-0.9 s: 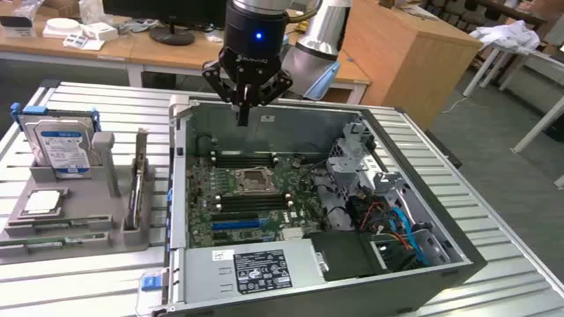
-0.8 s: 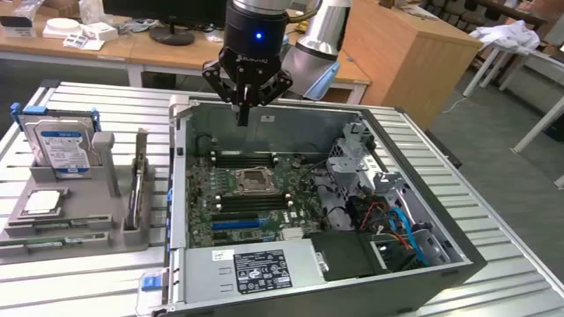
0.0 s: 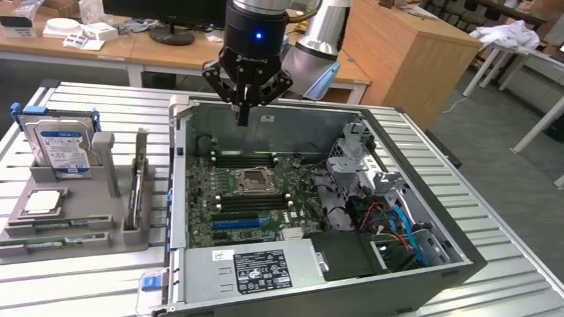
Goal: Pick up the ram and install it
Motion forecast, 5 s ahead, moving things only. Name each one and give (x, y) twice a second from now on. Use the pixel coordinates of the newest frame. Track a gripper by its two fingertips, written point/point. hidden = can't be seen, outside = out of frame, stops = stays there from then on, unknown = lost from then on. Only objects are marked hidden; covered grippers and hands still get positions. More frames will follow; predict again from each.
gripper: (242, 122)/(241, 122) (241, 122)/(240, 122) (237, 122)/(237, 122) (234, 122)/(233, 122) (229, 122)/(229, 122) (225, 122)/(225, 122) (221, 121)/(221, 121) (216, 121)/(215, 121) (211, 121)/(211, 121) (205, 121)/(205, 121) (197, 120)/(197, 120)

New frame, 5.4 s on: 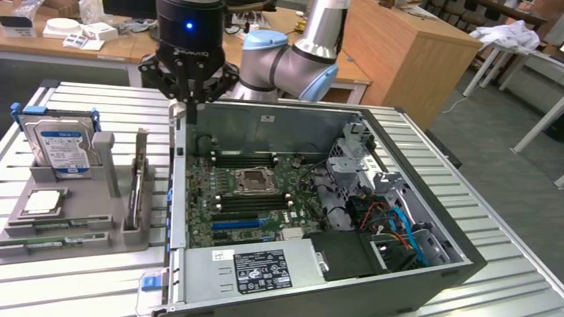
gripper: (192, 120)/(191, 120) (184, 120)/(184, 120) (177, 119)/(176, 119) (170, 119)/(169, 119) (163, 119)/(163, 119) (156, 119)/(156, 119) (149, 118)/(148, 118) (142, 118)/(141, 118) (134, 118)/(134, 118) (126, 117)/(126, 117) (118, 117)/(118, 117)

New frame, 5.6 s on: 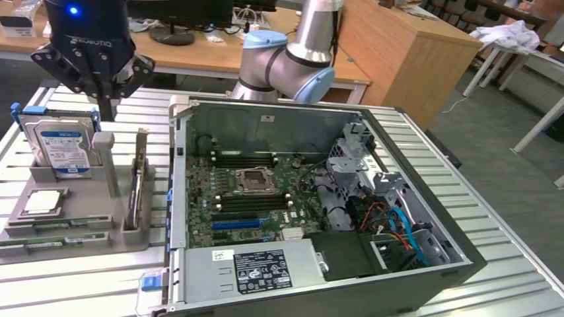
gripper: (109, 117)/(109, 117) (104, 116)/(104, 116) (99, 116)/(98, 116) (93, 116)/(93, 116) (87, 116)/(87, 116) (79, 115)/(79, 115) (70, 115)/(70, 115) (62, 115)/(62, 115) (54, 114)/(54, 114) (47, 114)/(47, 114) (41, 114)/(40, 114)

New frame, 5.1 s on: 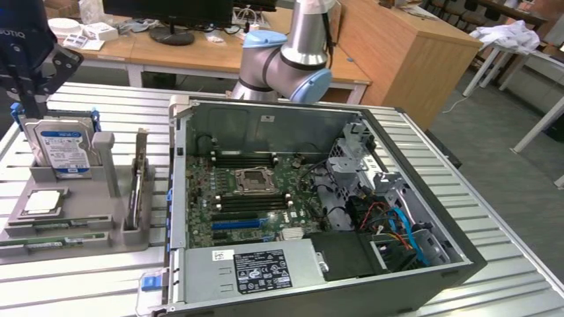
gripper: (40, 114)/(39, 114) (35, 113)/(35, 113) (35, 113)/(35, 113) (35, 113)/(35, 113) (35, 114)/(34, 114) (33, 117)/(33, 117) (32, 119)/(31, 119) stops

